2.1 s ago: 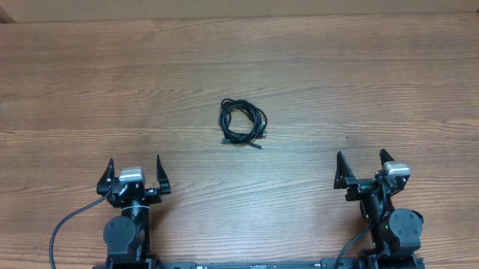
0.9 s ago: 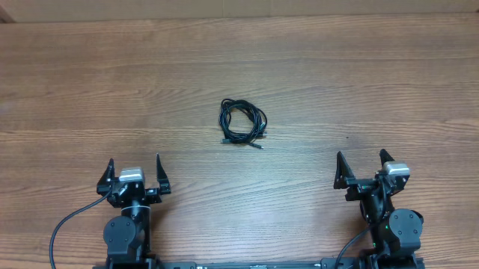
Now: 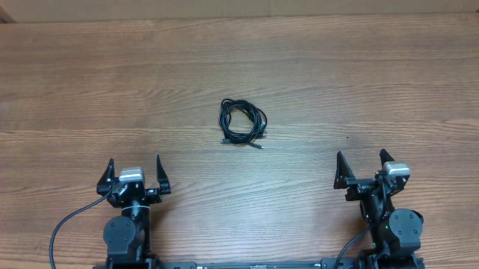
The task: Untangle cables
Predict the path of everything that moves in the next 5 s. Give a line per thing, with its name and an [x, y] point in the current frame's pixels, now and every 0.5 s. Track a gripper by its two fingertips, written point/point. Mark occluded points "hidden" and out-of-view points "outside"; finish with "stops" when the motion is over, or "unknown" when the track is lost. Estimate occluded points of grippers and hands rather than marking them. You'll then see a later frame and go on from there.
robot's left gripper: [114, 160]/[156, 156] [114, 160]/[156, 156] [129, 158]/[169, 158] [140, 139]/[179, 142] [158, 79]/[195, 83] [187, 93]/[227, 93] [195, 99]/[231, 97] [209, 111]/[227, 110] [213, 112]/[228, 111] [215, 111]/[228, 111] [231, 113]/[231, 113]
robot's right gripper: [340, 153]/[379, 150] [340, 153]/[379, 150] [327, 159]/[362, 150] [345, 135]/[385, 131] [320, 121]/[353, 120] [325, 122]/[360, 124] [326, 130]/[359, 132] stops

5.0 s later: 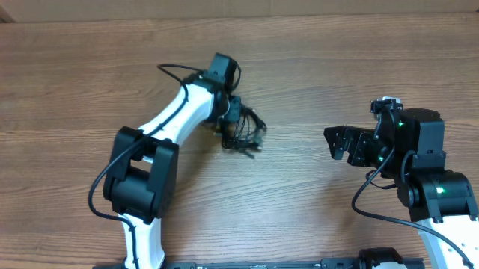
black cable bundle: [243, 132] [258, 106] [266, 108] [266, 109] [262, 110] [239, 102] [215, 94] [206, 90] [217, 93] [236, 99] [258, 104]
robot's left gripper: [229, 115]/[229, 115] [254, 84]/[254, 84] [259, 84]/[259, 84] [258, 85]/[258, 85] [262, 88]/[262, 88] [170, 73]/[170, 73] [176, 57]/[176, 57] [196, 58]/[196, 58] [207, 62]/[207, 62] [179, 78]/[179, 77] [145, 76]/[146, 75]
robot's right gripper: [326, 133]/[361, 135] [330, 123]/[339, 122] [275, 126]/[294, 117] [251, 119]/[268, 107] [253, 103]/[254, 103] [344, 85]/[344, 85] [288, 102]/[310, 99] [240, 113]/[263, 100] [225, 111]/[226, 111] [298, 94]/[298, 94] [321, 88]/[321, 88]

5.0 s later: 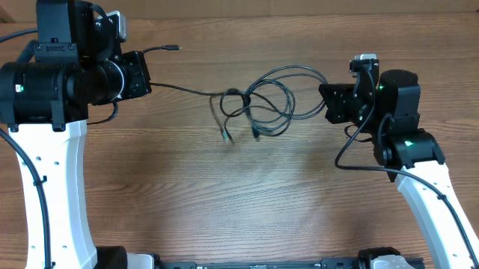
black cable bundle: [258, 104] [389, 82] [266, 90] [314, 112] [313, 94] [293, 94] [278, 97] [283, 102] [305, 111] [312, 122] [303, 137]
robot's left gripper: [145, 76]/[146, 75] [118, 78]/[118, 78] [126, 72]/[130, 71] [198, 70]/[227, 78] [265, 75]/[273, 96] [275, 73]/[282, 98] [288, 80]/[291, 106] [295, 98]/[295, 99] [251, 84]/[251, 84] [248, 82]/[248, 83] [247, 81]/[249, 85]
robot's right gripper: [321, 88]/[321, 88] [361, 46]/[361, 46] [307, 55]/[307, 55] [310, 60]/[310, 60] [312, 52]/[312, 52] [298, 40]/[298, 40] [295, 37]/[295, 37] [295, 38]/[295, 38] [337, 33]/[337, 33] [310, 64]/[344, 65] [315, 101]/[348, 109]

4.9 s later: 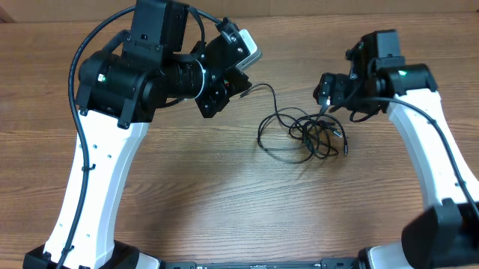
black cable bundle: [305, 133] [298, 151] [298, 151] [296, 152] [271, 112] [275, 108] [288, 87] [293, 95] [292, 107] [243, 83] [241, 71]
robot's left gripper: [247, 81]/[249, 85] [246, 83]/[248, 87] [245, 89]/[247, 92] [241, 95]/[242, 97] [238, 94]/[240, 98] [235, 83]/[247, 98] [234, 77]/[250, 99] [269, 63]/[280, 105] [288, 82]/[295, 108] [233, 68]/[233, 68] [168, 68]/[168, 68]
robot's right gripper: [316, 96]/[349, 102] [300, 110]/[322, 123] [289, 151]/[310, 166] [298, 152]/[298, 152] [274, 94]/[274, 94] [280, 53]/[281, 53] outside outside [295, 1]/[295, 1] [331, 5]/[331, 5] [407, 6]/[407, 6]

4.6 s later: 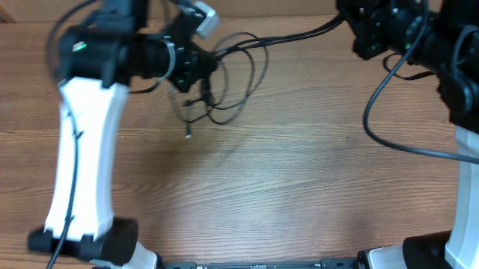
black cable bundle: [231, 76] [243, 69] [243, 72] [233, 91] [227, 110] [237, 113] [239, 101] stops
robot's left gripper: [216, 66]/[216, 66] [165, 69]/[165, 69] [93, 92]/[94, 92] [85, 71]/[85, 71] [191, 68]/[191, 68] [209, 72]/[225, 74] [162, 50]/[209, 51] [145, 64]/[196, 66] [142, 69]/[194, 70] [141, 76]/[192, 77] [141, 76]/[192, 77]
robot's right gripper: [344, 4]/[344, 4] [421, 8]/[421, 8] outside [406, 26]/[406, 26] [316, 59]/[316, 59] [311, 56]/[332, 55] [260, 81]/[291, 78] [231, 112]/[253, 112] [238, 120]/[238, 120] stops

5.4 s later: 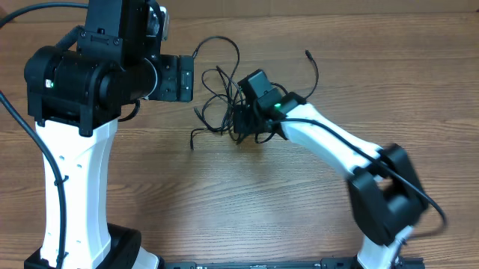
black cable bundle: [237, 102] [254, 136] [280, 132] [314, 126] [341, 123] [345, 133] [338, 136] [322, 126] [296, 118] [201, 121] [168, 123]
robot's left gripper: [143, 75]/[191, 77] [194, 66]/[232, 82] [223, 75]/[249, 96] [242, 69]/[259, 95] [270, 65]/[275, 104] [325, 88]/[321, 121] [337, 101]/[333, 124] [343, 120]/[343, 121] [237, 78]/[237, 78] [127, 62]/[127, 63] [182, 14]/[182, 14]
robot's right gripper: [239, 122]/[239, 122] [257, 93]/[257, 93] [320, 9]/[320, 9] outside outside [443, 11]/[443, 11] [441, 17]/[441, 17] [441, 20]/[441, 20] [477, 15]/[477, 15] outside [361, 44]/[364, 45]

